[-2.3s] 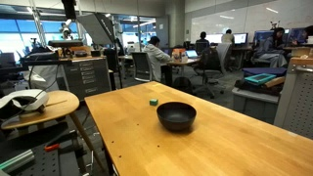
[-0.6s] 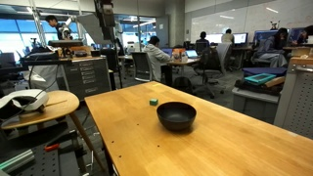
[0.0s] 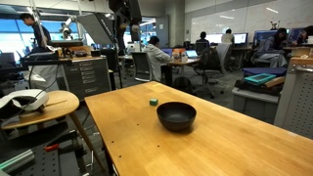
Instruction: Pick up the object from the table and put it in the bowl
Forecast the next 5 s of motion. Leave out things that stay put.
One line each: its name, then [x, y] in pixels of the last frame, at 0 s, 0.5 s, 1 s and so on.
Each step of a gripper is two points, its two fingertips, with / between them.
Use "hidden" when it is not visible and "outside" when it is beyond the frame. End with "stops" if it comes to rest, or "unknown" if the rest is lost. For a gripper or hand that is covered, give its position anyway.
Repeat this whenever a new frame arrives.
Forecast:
gripper: [136, 41]/[124, 49] [144, 48]/[130, 53] [151, 61]/[137, 64] [151, 76]/[137, 77] [149, 82]/[136, 82] [151, 88]/[138, 88] [153, 90]/[140, 90] [156, 95]/[142, 95] [161, 98]/[147, 96] [160, 101]/[147, 99] [157, 104]/[147, 102]

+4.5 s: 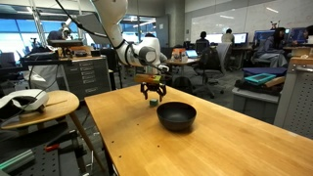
green block: [154, 102] [153, 102] [153, 102] [158, 99] [163, 95] [168, 93] [173, 94] [172, 104] [171, 110] [171, 114] [174, 118]
gripper: [161, 101]/[147, 99] [157, 104]/[147, 102] [156, 103]/[150, 102] [160, 102]/[154, 101] [167, 96]/[160, 96] [173, 94]/[166, 93] [178, 95]/[171, 95] [177, 105]/[169, 104] [175, 114]/[167, 112] [176, 116]/[169, 115] [182, 116]/[169, 114]

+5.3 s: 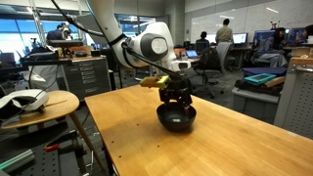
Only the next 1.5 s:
gripper: [186, 114]/[170, 111] [188, 107]/[173, 104] [182, 106]/[169, 101] [176, 101]/[165, 95]

